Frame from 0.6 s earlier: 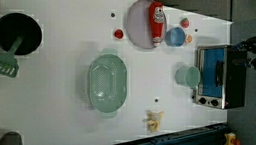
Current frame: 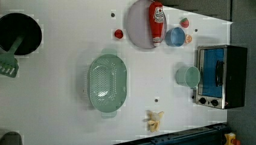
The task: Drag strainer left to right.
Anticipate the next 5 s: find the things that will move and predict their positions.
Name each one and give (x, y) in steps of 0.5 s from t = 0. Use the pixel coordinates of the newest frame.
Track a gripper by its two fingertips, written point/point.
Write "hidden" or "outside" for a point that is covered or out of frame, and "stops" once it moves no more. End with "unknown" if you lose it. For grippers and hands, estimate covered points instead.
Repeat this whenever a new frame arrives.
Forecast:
green oval strainer: (108, 83) (108, 83) (108, 83) (108, 83) (109, 82) (110, 82) (113, 81) (121, 80) (133, 79) (144, 79) (155, 78)
black robot gripper: outside outside outside (104, 77)/(109, 99) (106, 75)/(110, 96) (108, 74)/(112, 93) (115, 75)/(118, 94) (127, 69)/(128, 88) (137, 69)/(139, 86) (147, 68)/(149, 86) (158, 68)/(159, 84)

